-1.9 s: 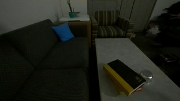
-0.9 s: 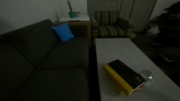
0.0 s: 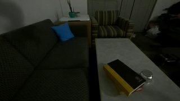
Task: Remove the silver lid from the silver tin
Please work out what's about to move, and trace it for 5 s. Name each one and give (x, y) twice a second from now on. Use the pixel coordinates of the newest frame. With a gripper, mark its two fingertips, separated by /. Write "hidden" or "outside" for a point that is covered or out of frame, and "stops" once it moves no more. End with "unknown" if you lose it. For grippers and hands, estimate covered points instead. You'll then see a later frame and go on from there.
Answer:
gripper: outside outside outside outside outside outside (179, 32)/outside (164, 37)/(163, 41) (159, 53)/(157, 57) (157, 52)/(154, 57) (155, 59)/(151, 65)

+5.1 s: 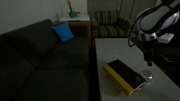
gripper: (154, 60)/(150, 66) (153, 65)/(149, 70) (151, 67)/(148, 73) (147, 67)/(142, 72) (146, 71)/(141, 77) (146, 71)/(139, 76) (150, 73)/(142, 77) (152, 73)/(144, 78) (153, 74)/(145, 79) (153, 75)/(144, 79) (155, 73)/(145, 77)

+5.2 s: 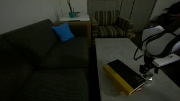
silver lid: (148, 75) (147, 75) (145, 75) (145, 75) (145, 75) (146, 75) (147, 75) (147, 74) (151, 78) (156, 83) (160, 89)
gripper: (155, 73)/(145, 77) (152, 76)/(143, 80) (152, 75)/(143, 80) (152, 74)/(143, 78) (152, 73)/(143, 78) (150, 72)/(142, 76) (149, 71)/(144, 75) (150, 70)/(145, 74) (149, 70)/(145, 75) (150, 70)/(146, 75) (158, 82)/(154, 87)

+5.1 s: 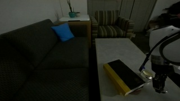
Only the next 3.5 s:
silver lid: (162, 90) (160, 88) (158, 87) stops
gripper: (161, 85)/(158, 91) (165, 88)/(162, 94) (161, 84)/(157, 89) (158, 82)/(155, 87) (159, 80)/(155, 87) (159, 80)/(155, 87) (162, 81)/(156, 89) (170, 83)/(163, 92)

